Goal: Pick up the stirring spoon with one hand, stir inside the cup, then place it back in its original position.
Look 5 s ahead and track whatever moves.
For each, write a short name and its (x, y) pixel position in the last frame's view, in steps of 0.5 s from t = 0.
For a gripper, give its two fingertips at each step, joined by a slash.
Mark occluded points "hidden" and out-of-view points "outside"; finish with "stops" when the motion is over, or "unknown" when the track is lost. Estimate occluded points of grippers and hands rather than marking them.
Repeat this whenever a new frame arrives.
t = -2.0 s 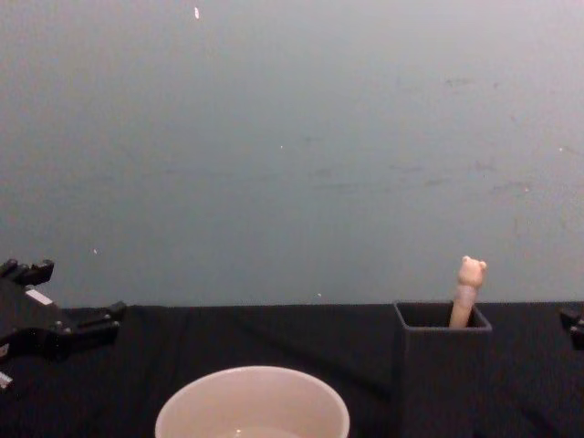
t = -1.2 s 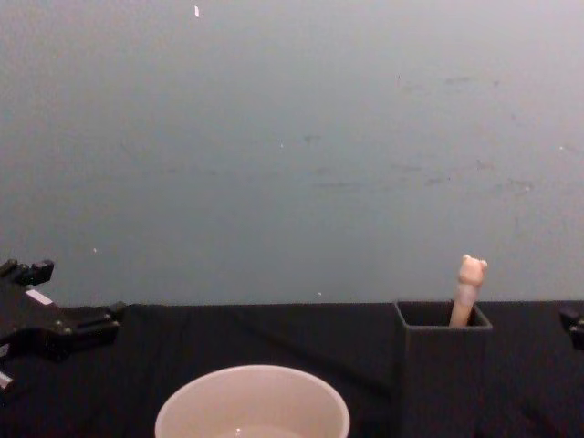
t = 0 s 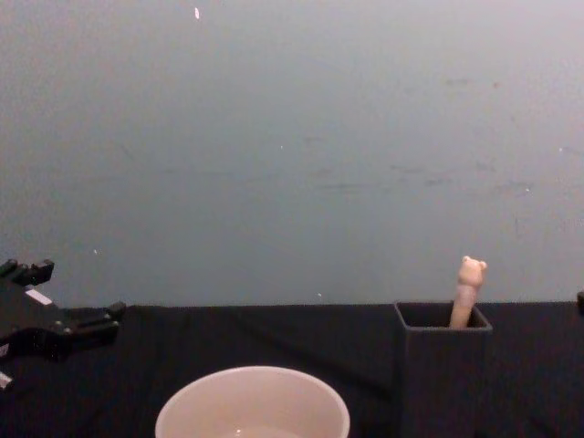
spoon with bear-shaped handle: (454, 349) (454, 349) (454, 349) (454, 349) (454, 349) (455, 348) (457, 347) (461, 345) (461, 344) (464, 329) (478, 267)
robot's right gripper: outside (575, 312)/outside (498, 304)/(551, 281) (453, 281)/(507, 265) (444, 279)/(498, 266) (445, 279)/(499, 265) (452, 276)/(489, 267) (467, 273)/(480, 270) (467, 273)/(480, 270) (469, 263)/(481, 261) (490, 198)/(502, 197)

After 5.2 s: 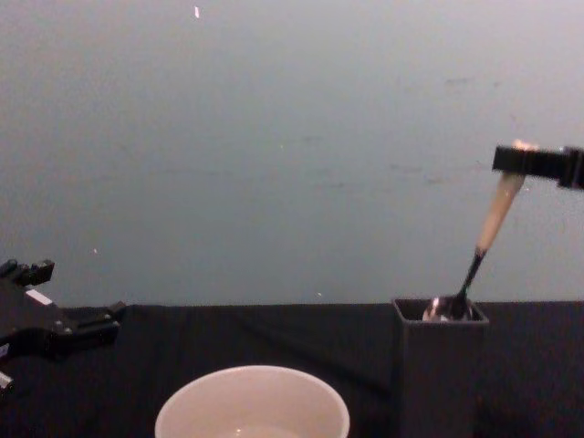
spoon with bear-shaped handle: (484, 243) (472, 165) (401, 196) (348, 293) (304, 336) (260, 379) (273, 367) (300, 341) (280, 353) (260, 365) (254, 368)
robot's right gripper: (503, 158)/(515, 159) (505, 76)/(517, 79) (425, 100)/(437, 102) (358, 190)/(370, 186) (304, 257)/(318, 249) (252, 289)/(267, 278) (230, 273)/(246, 264) (280, 253)/(295, 246) (323, 270)/(336, 262) (268, 298)/(283, 288) (244, 281)/(260, 273)

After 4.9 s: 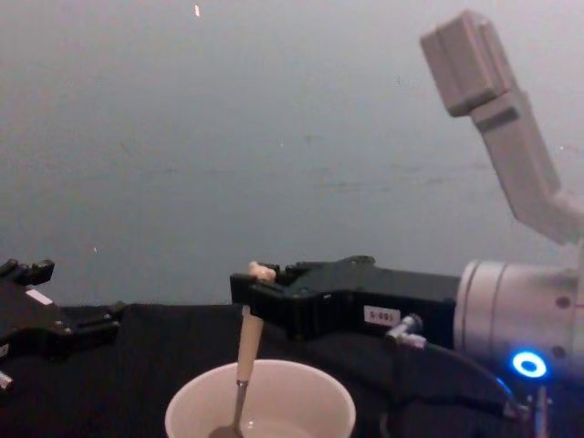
spoon with bear-shaped handle: (244, 375) (295, 341) (318, 387) (301, 365) (285, 343) (288, 361) (280, 387) (269, 362) (312, 352) (318, 349) (347, 291)
robot's right gripper: (241, 287)/(257, 279) (292, 259)/(307, 253) (317, 293)/(330, 284) (260, 290)/(275, 283) (267, 258)/(282, 252) (304, 274)/(318, 266) (270, 299)/(285, 290) (259, 273)/(274, 266) (309, 268)/(323, 261) (311, 265)/(324, 259) (343, 196)/(357, 196)

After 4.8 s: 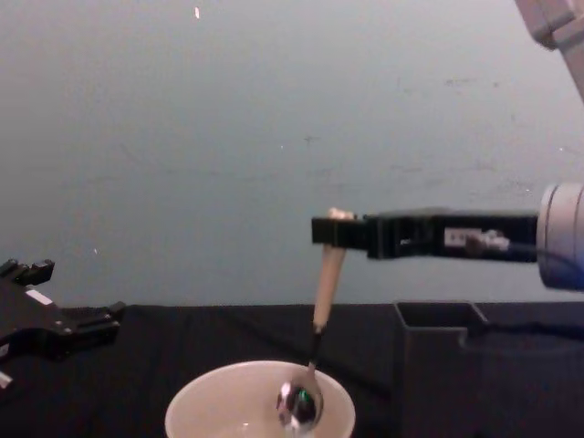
spoon with bear-shaped handle: (320, 323) (386, 242) (470, 187) (482, 214) (466, 273) (461, 323) (460, 343) stops
robot's right gripper: (321, 232)/(335, 229) (390, 149)/(403, 152) (499, 101)/(512, 106) (508, 124)/(520, 128) (481, 190)/(493, 191) (467, 251)/(480, 250) (463, 275)/(476, 273) stops

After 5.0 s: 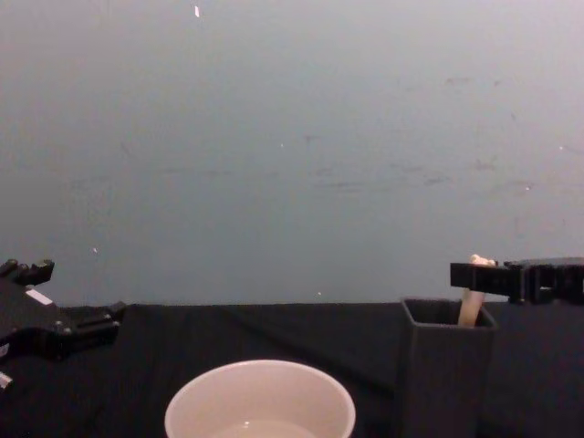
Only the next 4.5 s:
robot's right gripper: (461, 275)/(477, 272) (445, 277)/(489, 270) (440, 276)/(496, 267) (458, 202)/(515, 205) (510, 110)/(568, 129) outside (551, 269)/outside (533, 316)/outside stops

